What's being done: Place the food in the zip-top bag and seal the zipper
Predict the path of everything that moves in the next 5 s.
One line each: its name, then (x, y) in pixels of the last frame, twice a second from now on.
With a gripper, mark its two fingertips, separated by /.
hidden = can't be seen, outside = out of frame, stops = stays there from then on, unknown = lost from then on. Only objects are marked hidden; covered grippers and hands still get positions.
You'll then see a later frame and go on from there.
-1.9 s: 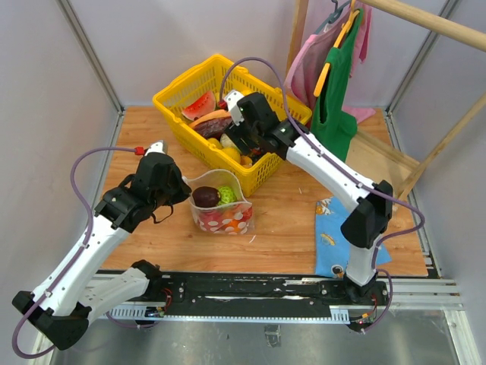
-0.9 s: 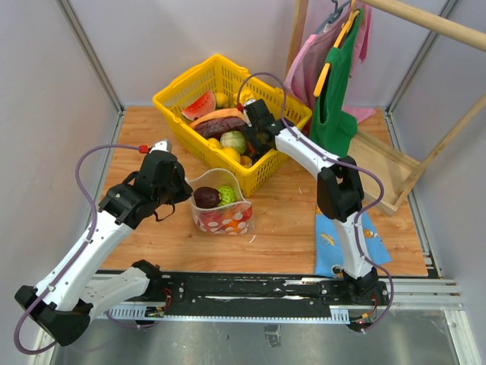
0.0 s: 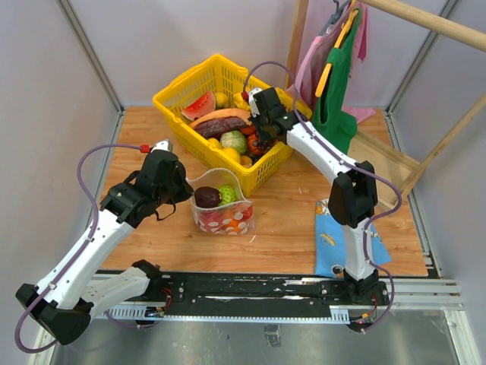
bunch of purple grapes: (261, 147) (260, 142) (254, 137) (245, 136) (229, 142) (220, 166) (222, 191) (223, 207) (223, 214) (226, 216) (224, 219)
polka-dot zip-top bag: (221, 205) (221, 205) (221, 205) (221, 205) (221, 205) (221, 205) (221, 206) (221, 208) (224, 211) (227, 213) (221, 213)
robot's right gripper: (265, 133)/(266, 133) (262, 130)/(262, 129) (254, 117)/(255, 117) (245, 110)/(246, 110) (228, 117)/(228, 116) (216, 156)/(217, 155) (225, 183)/(225, 183) (220, 196)/(221, 195) (228, 203)/(230, 198) (224, 205)/(234, 182) (219, 206)/(230, 181)

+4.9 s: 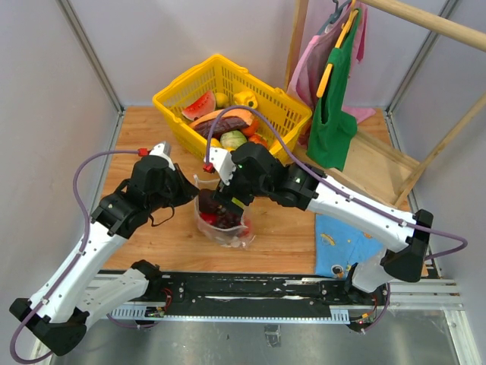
bunch of purple grapes: (226, 218) (220, 220) (216, 221) (217, 221) (225, 219) (242, 212) (264, 206) (276, 202) stops
polka-dot zip-top bag: (222, 214) (217, 213) (214, 212) (213, 213) (217, 214) (228, 215) (250, 213) (262, 211) stops
dark purple round fruit: (209, 200) (206, 199) (203, 199) (202, 200) (204, 203) (214, 210) (235, 209) (248, 208) stops
bumpy green fruit: hidden hidden (220, 202) (219, 203) (220, 202) (230, 200) (248, 199) (259, 197) stops
robot's left gripper: (198, 189)/(198, 189) (197, 188)/(197, 188) (193, 188)/(193, 188) (192, 188)/(192, 188) (187, 187)/(190, 185) (186, 181)/(198, 178) (201, 190)/(219, 198) (215, 198)/(226, 216) (230, 205)/(235, 219) (236, 208)/(238, 216) (236, 214)/(236, 214)
robot's right gripper: (223, 205)/(234, 179) (219, 205)/(233, 179) (235, 226)/(250, 201) (228, 237)/(239, 215) (239, 221)/(239, 220) (272, 208)/(272, 207) (296, 196)/(297, 196) (302, 195)/(303, 195) (303, 196)/(304, 195) (302, 196)/(302, 195) (298, 198)/(302, 187)

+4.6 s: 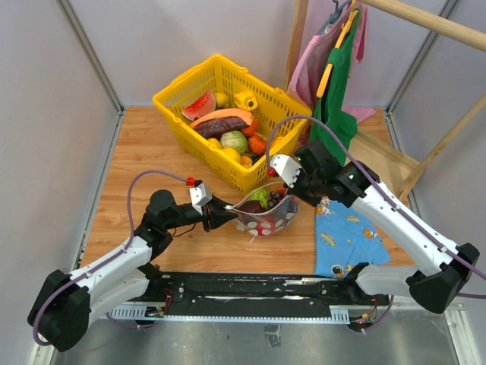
bunch of purple grapes: (278, 202) (275, 206) (273, 210) (270, 213) (270, 214) (270, 215) (270, 214) (266, 211) (262, 207) (259, 203) (262, 200)
polka-dot zip-top bag: (264, 211) (263, 212) (263, 213) (262, 214) (261, 215) (261, 215) (258, 216) (255, 215) (248, 212) (244, 209) (247, 206)
dark purple round fruit: (251, 209) (249, 210) (247, 210) (246, 211) (245, 212) (245, 212) (243, 214) (239, 212) (232, 211) (227, 208) (229, 207)
bumpy green fruit: (260, 198) (260, 200) (260, 203) (260, 205) (259, 205) (259, 205) (257, 206) (255, 205) (248, 202) (243, 200) (244, 199)
robot's left gripper: (237, 209)/(238, 215) (236, 213)/(236, 213) (234, 209)/(234, 209) (234, 209)/(234, 209) (233, 209)/(233, 209) (233, 210)/(233, 210) (231, 207)/(231, 207) (227, 203)/(227, 203) (219, 199)/(219, 199) (213, 197)/(213, 197) (213, 198)/(213, 198)
robot's right gripper: (302, 196)/(302, 195) (295, 197)/(302, 182) (266, 192)/(271, 169) (229, 201)/(229, 187) (225, 207)/(225, 197) (225, 205)/(225, 203) (233, 201)/(233, 200) (248, 198)/(248, 196) (265, 193)/(265, 192) (282, 187)/(283, 186) (294, 179)/(295, 178)

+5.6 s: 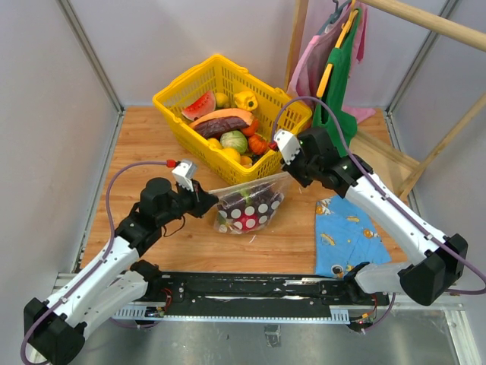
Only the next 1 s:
bunch of purple grapes: (264, 198) (276, 189) (284, 186)
polka-dot zip-top bag: (250, 204) (261, 198) (272, 198)
dark purple round fruit: (232, 206) (246, 202) (261, 205)
bumpy green fruit: (246, 196) (257, 191) (269, 192)
robot's left gripper: (217, 198)/(217, 198) (231, 197)/(231, 197) (236, 206)/(240, 209)
robot's right gripper: (295, 173)/(296, 172) (301, 158)/(302, 157) (297, 156)/(302, 152)

